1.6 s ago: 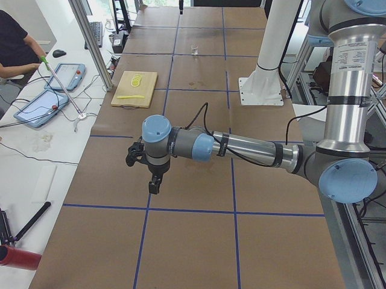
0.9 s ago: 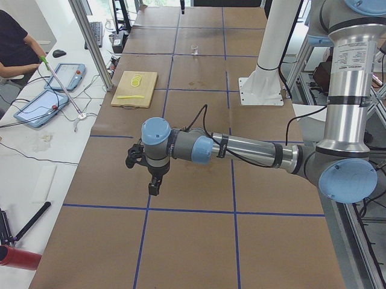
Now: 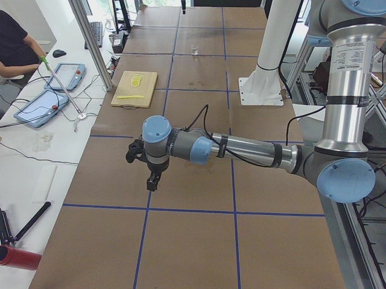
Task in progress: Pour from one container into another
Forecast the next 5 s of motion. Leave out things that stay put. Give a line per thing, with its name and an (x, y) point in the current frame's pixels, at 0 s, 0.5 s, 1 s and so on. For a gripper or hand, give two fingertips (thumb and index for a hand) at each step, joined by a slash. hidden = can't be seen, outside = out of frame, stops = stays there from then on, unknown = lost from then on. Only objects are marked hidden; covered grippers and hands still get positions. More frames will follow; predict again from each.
robot's left gripper: (155, 188)/(163, 170) (156, 157)/(166, 143) (167, 135)/(174, 121) (178, 133)/(182, 119) (185, 133)/(188, 121) (187, 139)/(189, 127) (186, 142)/(187, 130) (181, 144)/(182, 132) (179, 144)/(180, 132) (180, 144)/(181, 132) (183, 143)/(184, 133)
robot's right gripper: (184, 16)/(183, 12) (186, 17)/(185, 13) (187, 18)/(186, 14) (189, 19)/(188, 16) stops

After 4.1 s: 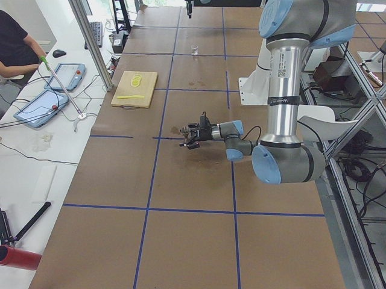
steel jigger: (186, 137) (186, 137) (186, 137) (186, 137) (186, 137) (186, 137) (186, 137) (185, 135) (186, 122) (185, 114) (184, 109)
robot's left gripper: (179, 145)/(180, 132) (181, 144)/(182, 132) (184, 143)/(185, 134) (184, 143)/(185, 134) (184, 142)/(185, 134) (184, 142)/(184, 135) (183, 139)/(184, 136) (184, 139)/(184, 136) (184, 123)/(184, 120) (184, 115)/(185, 112) (183, 112)/(184, 110)
robot's right gripper: (190, 21)/(188, 18) (190, 21)/(188, 18) (190, 21)/(189, 18) (190, 21)/(189, 18) (190, 21)/(189, 18) (190, 21)/(189, 18) (190, 21)/(189, 18) (190, 21)/(188, 18) (188, 20)/(187, 18) (186, 27)/(185, 25) (188, 35)/(186, 33)

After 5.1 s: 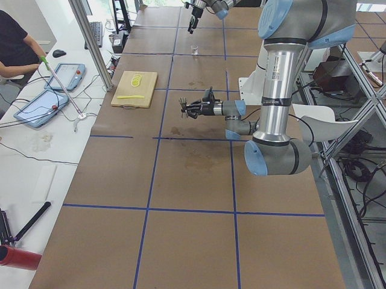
steel jigger: (183, 108) (182, 103) (180, 100) (180, 99) (180, 98) (180, 98) stops
robot's left gripper: (181, 111)/(182, 108) (178, 104)/(179, 102) (178, 102)/(179, 100) (178, 102)/(179, 100) (178, 101)/(179, 99) (178, 100)/(179, 98) stops
robot's right gripper: (190, 36)/(188, 34) (195, 42)/(194, 37) (202, 48)/(201, 42) (201, 53)/(201, 47) (200, 54)/(200, 48) (197, 55)/(197, 48) (194, 57)/(195, 50) (194, 56)/(194, 51) stops

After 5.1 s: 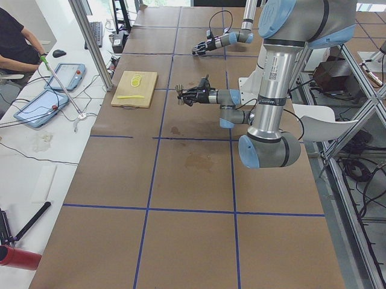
steel jigger: (180, 95) (179, 91) (178, 87) (176, 85) (177, 83) (178, 81) (179, 77) (181, 73) stops
small clear glass beaker: (195, 50) (191, 47) (187, 45) (185, 46) (184, 47) (183, 47) (182, 47) (182, 46) (183, 47) stops
hand on the left: (39, 64)/(43, 64) (36, 55)/(41, 55) (37, 52)/(42, 53) (40, 61)/(44, 62) (39, 64)/(42, 65) (37, 66)/(40, 69) (36, 67)/(39, 70) (36, 67)/(39, 70) (37, 55)/(41, 59) (39, 47)/(44, 51) (44, 47)/(49, 50)
hand on the right: (40, 58)/(44, 60) (32, 51)/(34, 55) (30, 48)/(32, 53) (43, 53)/(45, 57) outside outside outside outside outside (44, 36)/(43, 34) (50, 37)/(51, 36)
robot's left gripper: (178, 97)/(179, 95) (178, 95)/(180, 93) (176, 90)/(178, 88) (174, 87)/(175, 85) (173, 85)/(175, 83) (174, 85)/(176, 84) (179, 80)/(181, 79) (179, 75)/(181, 74) (180, 77)/(182, 75) stops
robot's right gripper: (192, 54)/(192, 51) (189, 51)/(189, 47) (184, 49)/(184, 46) (182, 49)/(181, 46) (180, 49)/(180, 46) (179, 51)/(178, 47) (178, 50)/(178, 46) (179, 50)/(178, 45) (179, 52)/(178, 46) stops

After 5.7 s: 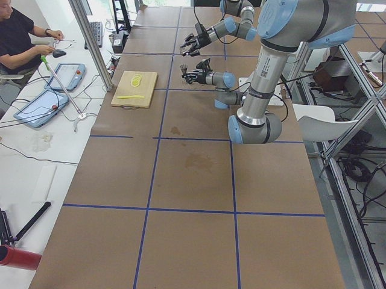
hand on the left: (50, 46)/(55, 49) (44, 55)/(48, 58) (38, 64)/(41, 66) (36, 66)/(39, 69) stops
hand on the right: (59, 39)/(62, 39) (34, 28)/(35, 26) (9, 17)/(8, 14) (2, 14)/(0, 10) (2, 14)/(0, 11) (3, 16)/(0, 12) (3, 18)/(0, 15) (3, 19)/(0, 16) (3, 17)/(0, 14) stops

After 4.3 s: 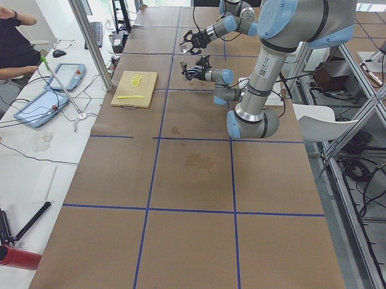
steel jigger: (184, 70) (184, 70) (184, 70) (184, 70) (184, 70) (184, 70) (183, 71) (181, 74) (178, 89) (175, 101) (173, 111)
small clear glass beaker: (183, 48) (183, 48) (183, 47) (182, 47) (182, 46) (182, 46) (182, 45) (182, 44) (182, 42) stops
robot's left gripper: (182, 73)/(184, 72) (182, 73)/(184, 72) (182, 73)/(184, 71) (182, 73)/(184, 71) (182, 73)/(184, 71) (182, 72)/(184, 71) (182, 72)/(184, 70) (180, 76)/(181, 74) (175, 92)/(177, 90) (172, 109)/(174, 107) (166, 118)/(168, 116)
robot's right gripper: (182, 53)/(178, 46) (182, 53)/(178, 46) (181, 53)/(177, 45) (181, 52)/(177, 45) (180, 51)/(176, 44) (180, 51)/(176, 44) (179, 51)/(176, 43) (179, 50)/(177, 43) (180, 47)/(178, 40) stops

